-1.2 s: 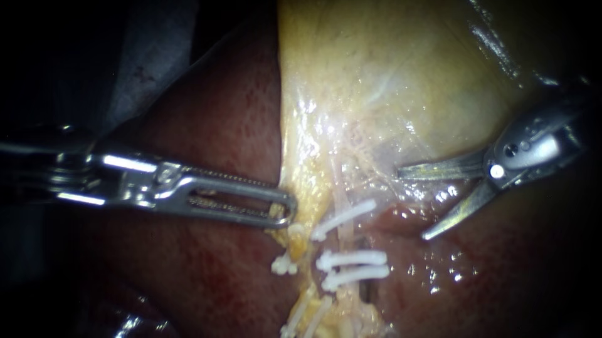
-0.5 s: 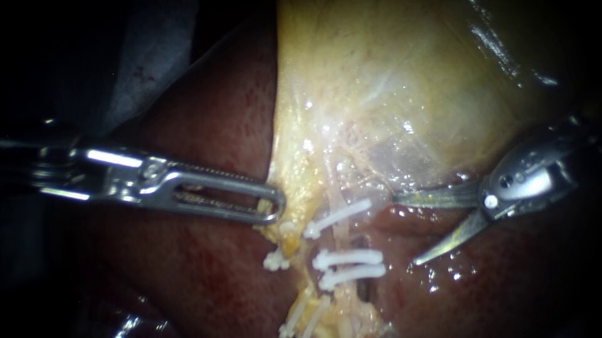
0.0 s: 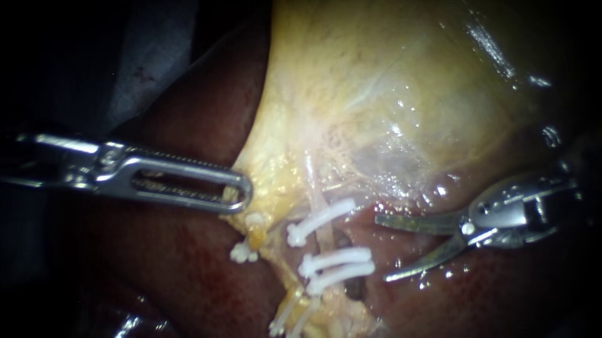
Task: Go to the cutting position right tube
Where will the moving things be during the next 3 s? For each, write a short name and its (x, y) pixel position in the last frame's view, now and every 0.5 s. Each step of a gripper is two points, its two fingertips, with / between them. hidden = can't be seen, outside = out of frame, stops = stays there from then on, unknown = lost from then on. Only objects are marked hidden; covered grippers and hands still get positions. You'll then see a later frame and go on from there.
right gripper: (375, 220)/(385, 280) (357, 226)/(365, 283) (339, 233)/(345, 286) (323, 224)/(313, 273) (320, 226)/(305, 265) (312, 240)/(302, 263) (304, 253)/(299, 260)

